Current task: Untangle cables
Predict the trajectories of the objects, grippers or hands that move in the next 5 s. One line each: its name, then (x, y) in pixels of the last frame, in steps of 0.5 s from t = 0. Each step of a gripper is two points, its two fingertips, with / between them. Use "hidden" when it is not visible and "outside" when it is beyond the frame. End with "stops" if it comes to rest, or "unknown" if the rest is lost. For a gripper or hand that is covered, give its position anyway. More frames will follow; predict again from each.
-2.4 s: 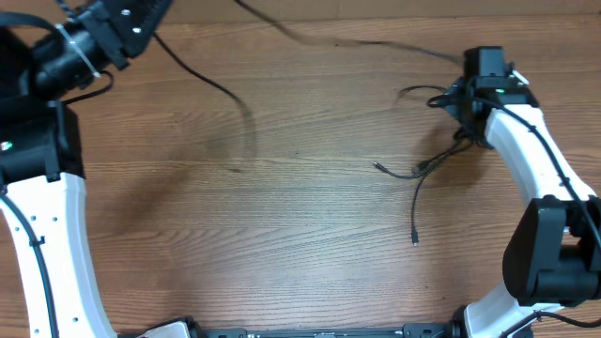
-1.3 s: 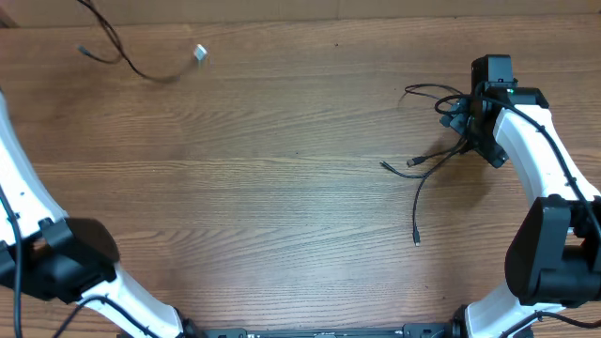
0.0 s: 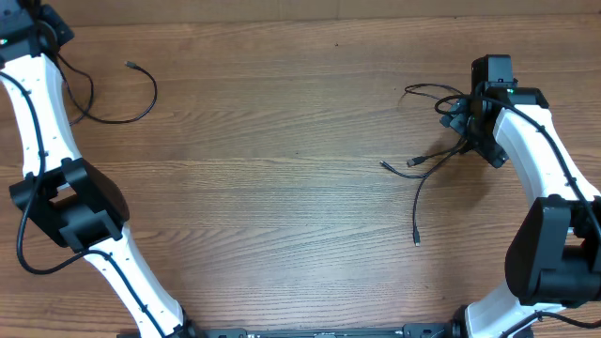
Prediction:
long black cable: (98, 97) (89, 94) (73, 87) stops
black cable with silver plugs: (445, 127) (445, 127) (445, 127) (445, 127) (445, 127) (445, 127) (445, 127) (445, 127) (444, 125) (409, 113) (329, 84)
thin looped black cable: (452, 150) (452, 150) (452, 150) (452, 150) (452, 150) (452, 150) (452, 150) (452, 150) (452, 150) (443, 145) (360, 128)
robot's left gripper: (40, 33)/(42, 32) (19, 60)/(58, 31) (3, 49)/(44, 13) (67, 36)/(111, 4) (183, 52)/(236, 36) (229, 56)/(284, 46) (286, 54)/(333, 37) (393, 92)/(433, 72) (421, 108)/(444, 90) (384, 101)/(384, 101) (315, 16)/(315, 16)
robot's right gripper: (457, 124)/(492, 154) (457, 125)/(492, 154) (457, 125)/(492, 154) (457, 125)/(492, 154) (458, 109)/(492, 139) (442, 117)/(478, 143) (485, 59)/(532, 91) (510, 76)/(561, 110) (501, 102)/(552, 136) (497, 104)/(547, 138) (472, 98)/(519, 129)

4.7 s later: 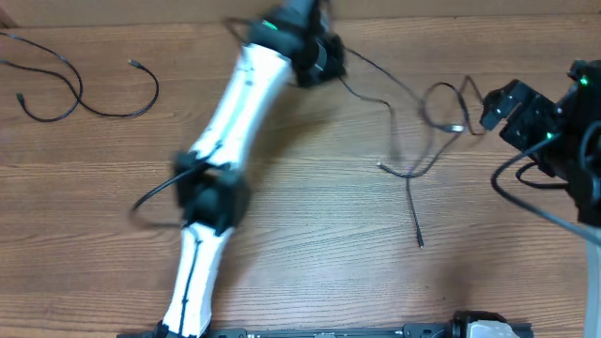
black cable with silver plugs: (387, 105) (291, 70) (299, 38) (214, 64) (62, 154) (27, 187) (32, 195) (39, 201) hidden (43, 212) (43, 212)
thin looped black cable: (437, 141) (309, 119) (284, 130) stops
robot's left gripper: (346, 72)/(346, 71) outside outside outside outside outside outside outside/(0, 177) (47, 174)/(48, 168) (69, 170)/(89, 133) (128, 133)/(157, 104)
robot's right gripper: (490, 100)/(540, 133) (452, 98)/(495, 128) (437, 102)/(476, 132) stops

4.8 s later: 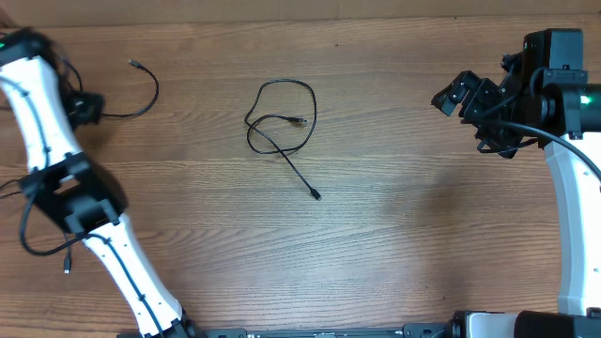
black cable with silver plugs: (43, 212) (43, 212) (43, 212) (43, 212) (43, 212) (43, 212) (43, 212) (48, 200) (62, 171) (66, 162) (66, 162)
robot's left gripper: (76, 160)/(98, 124) (127, 114)/(159, 85) (89, 113)/(124, 80) (9, 185)/(41, 149) outside (33, 264)/(34, 217) (23, 237)/(31, 191) (65, 227)/(65, 227) (99, 163)/(102, 155) (102, 194)/(122, 151) (130, 201)/(155, 153)

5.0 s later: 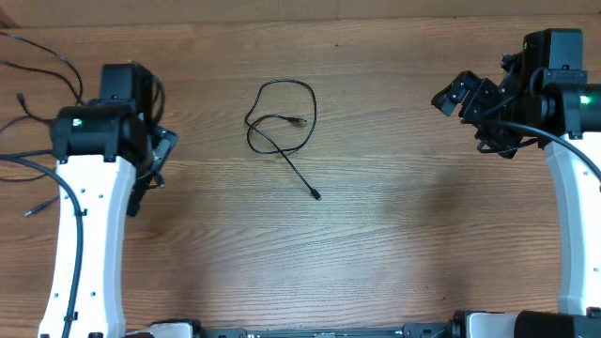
thin looped black cable: (284, 130) (284, 130) (286, 130) (275, 129) (217, 126) (193, 125) stops
robot's left gripper: (133, 200)/(159, 152) (207, 139)/(249, 107) (249, 149)/(284, 130) (261, 149)/(261, 149) (191, 149)/(191, 149) (171, 179)/(197, 147) (145, 153)/(179, 115) (166, 171)/(215, 136) (174, 244)/(220, 212) (139, 253)/(186, 220) (143, 244)/(191, 229)

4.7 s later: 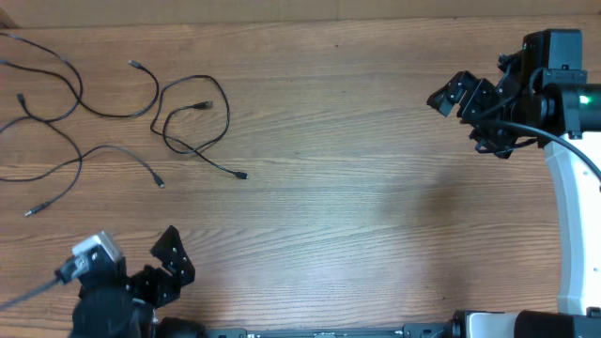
robot's left gripper: (128, 255)/(176, 229) (156, 223)/(204, 214) (172, 199)/(221, 200) (175, 195)/(224, 199) (175, 195)/(224, 199) (175, 195)/(224, 199) (175, 195)/(224, 199) (162, 197)/(212, 197) (157, 198)/(207, 196) stops
robot's right gripper: (432, 102)/(470, 132) (432, 102)/(470, 132) (432, 102)/(470, 132) (432, 102)/(470, 132) (432, 102)/(470, 132) (432, 102)/(470, 132) (432, 102)/(470, 132) (432, 102)/(470, 132) (432, 102)/(470, 132) (458, 118)/(501, 145) (499, 170)/(550, 194)

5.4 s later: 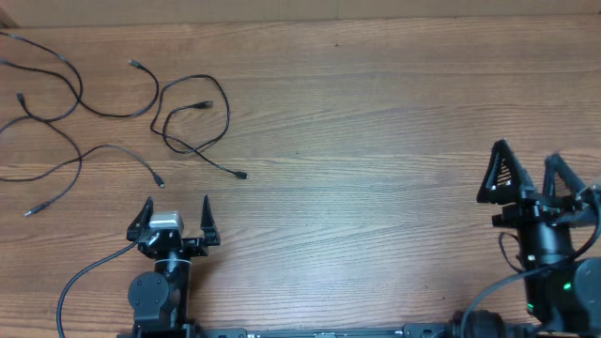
robot's right gripper: (500, 142)/(549, 153) (474, 153)/(517, 157) (467, 170)/(509, 173) (457, 179)/(499, 186) (451, 184)/(495, 190) (450, 184)/(494, 190) (444, 186)/(491, 188) stops

